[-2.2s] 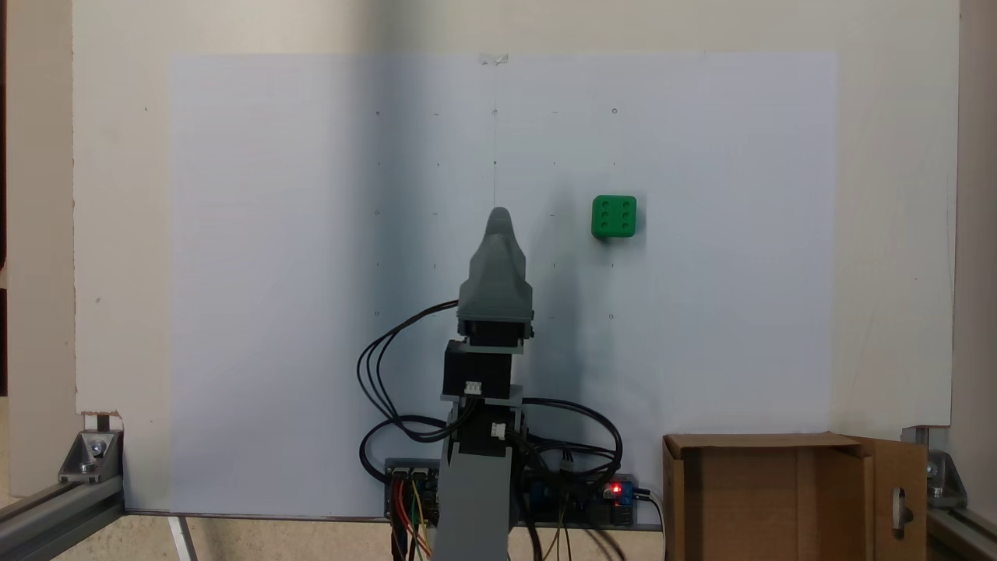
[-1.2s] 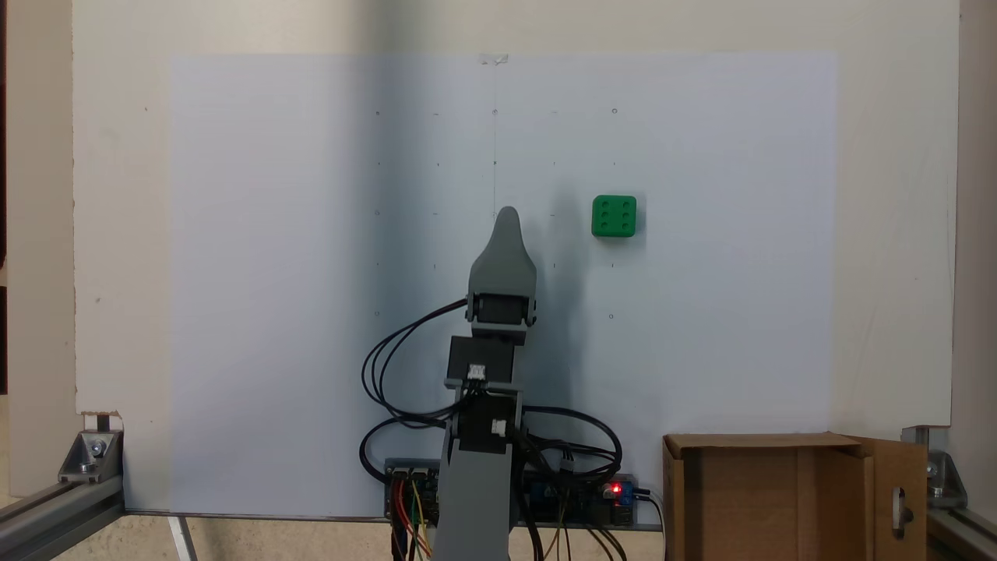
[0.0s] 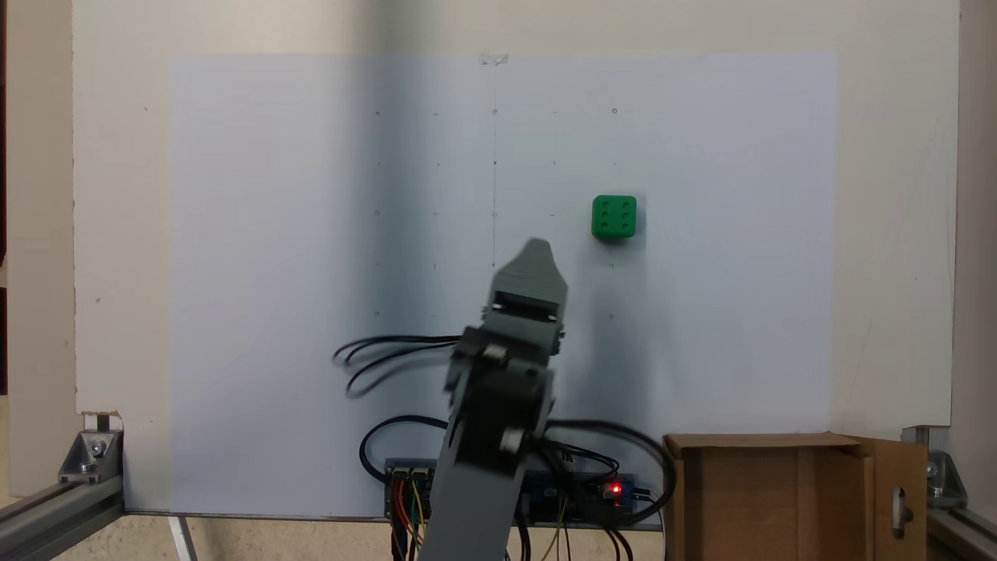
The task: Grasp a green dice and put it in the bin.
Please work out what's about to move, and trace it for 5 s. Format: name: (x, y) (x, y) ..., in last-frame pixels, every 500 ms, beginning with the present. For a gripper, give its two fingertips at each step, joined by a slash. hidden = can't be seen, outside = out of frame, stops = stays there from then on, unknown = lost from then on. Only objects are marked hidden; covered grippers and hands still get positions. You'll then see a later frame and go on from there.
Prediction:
gripper: (531, 240)/(517, 306) (574, 265)/(563, 338) (569, 261)/(569, 334) (591, 213)/(594, 285) (600, 195)/(589, 266) (605, 182)/(595, 250) (610, 174)/(600, 241) (616, 162)/(606, 230) (622, 170)/(611, 237) (615, 167)/(609, 233) (607, 177)/(601, 240)

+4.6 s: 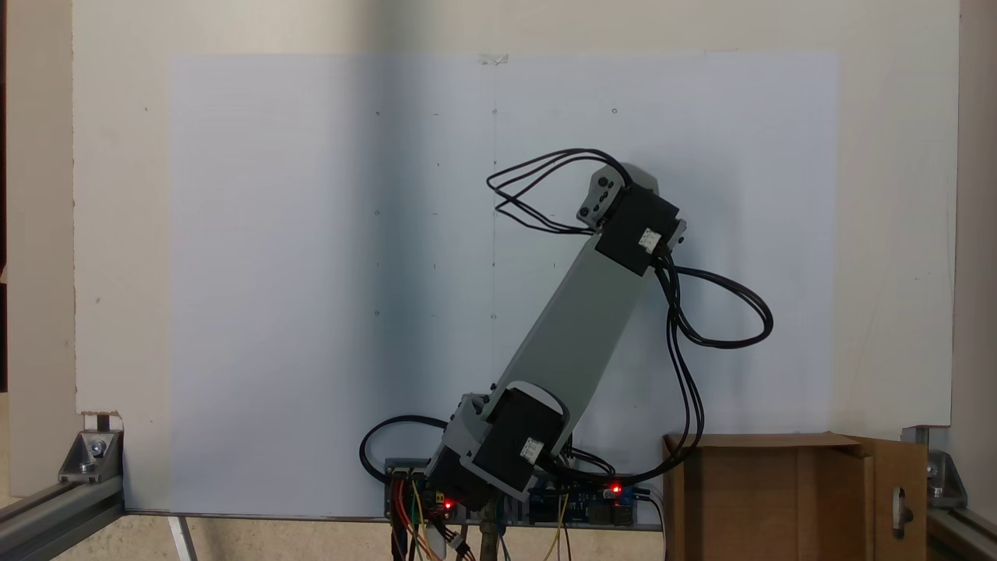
green dice: hidden hidden hidden hidden (612, 221) (594, 224) hidden hidden hidden (785, 513) hidden
gripper: (609, 174)/(604, 239) (609, 173)/(603, 236) (608, 176)/(602, 234) (617, 169)/(611, 226) (619, 198)/(615, 227) (600, 191)/(597, 222) (579, 210)/(575, 244) (633, 243)/(621, 276) (830, 407)/(792, 420) (843, 531)/(804, 530) (866, 529)/(800, 529)

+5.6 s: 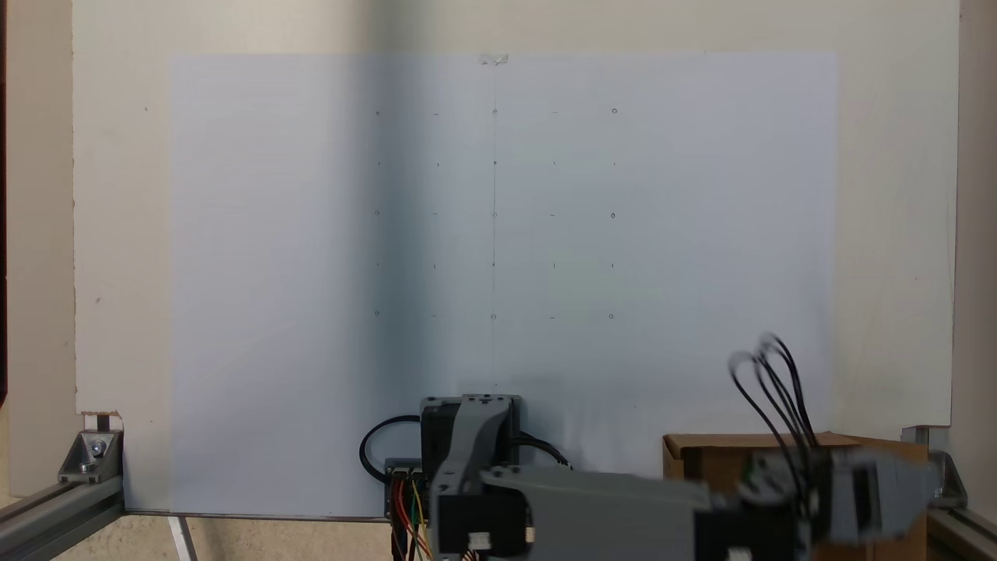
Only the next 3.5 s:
gripper: (973, 496)/(881, 481) (837, 166)/(768, 213) (514, 22)/(514, 96) (457, 89)/(468, 147) (500, 145)/(502, 188) (514, 184)/(514, 217) (496, 212)/(500, 236) (492, 219)/(498, 224)

